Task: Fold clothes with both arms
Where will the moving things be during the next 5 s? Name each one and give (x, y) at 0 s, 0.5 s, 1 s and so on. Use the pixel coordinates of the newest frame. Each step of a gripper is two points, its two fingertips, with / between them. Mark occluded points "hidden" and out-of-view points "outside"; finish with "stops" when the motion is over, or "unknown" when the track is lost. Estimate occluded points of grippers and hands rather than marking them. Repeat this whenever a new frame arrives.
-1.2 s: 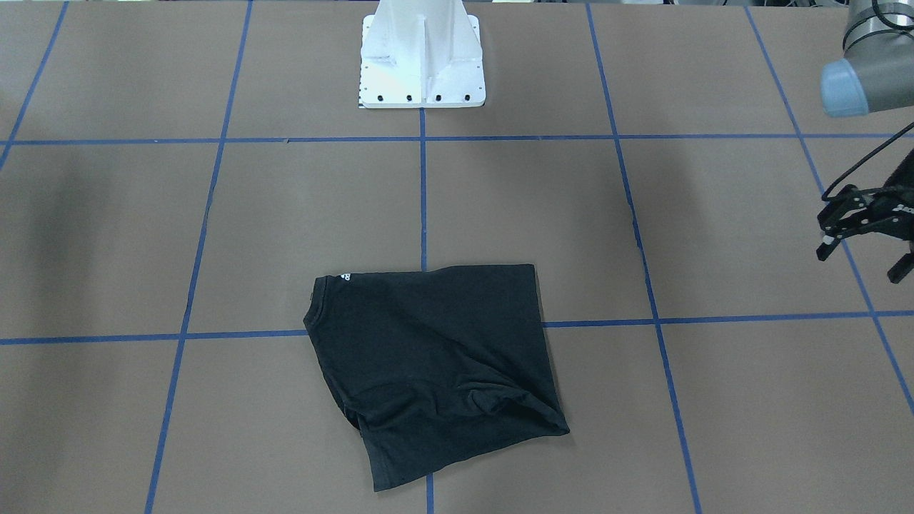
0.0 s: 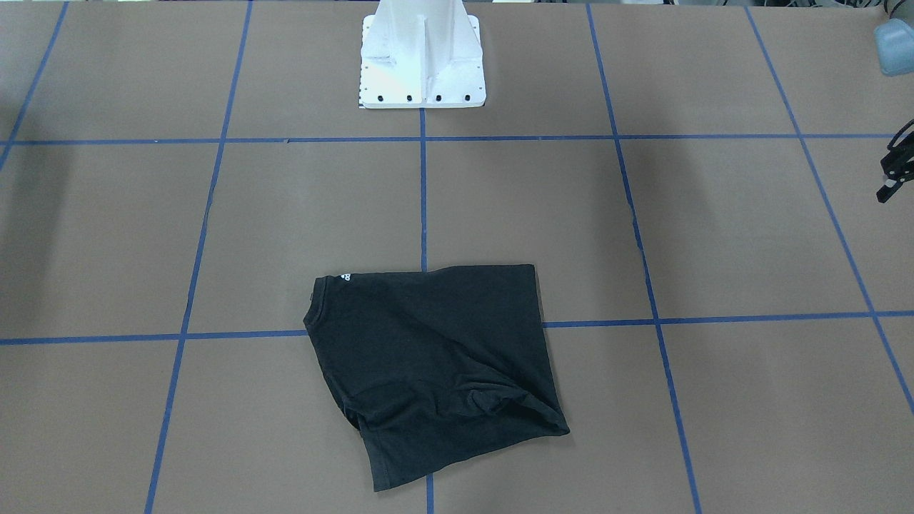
robot's left gripper: outside/(880, 201) outside/(884, 208) outside outside outside stops

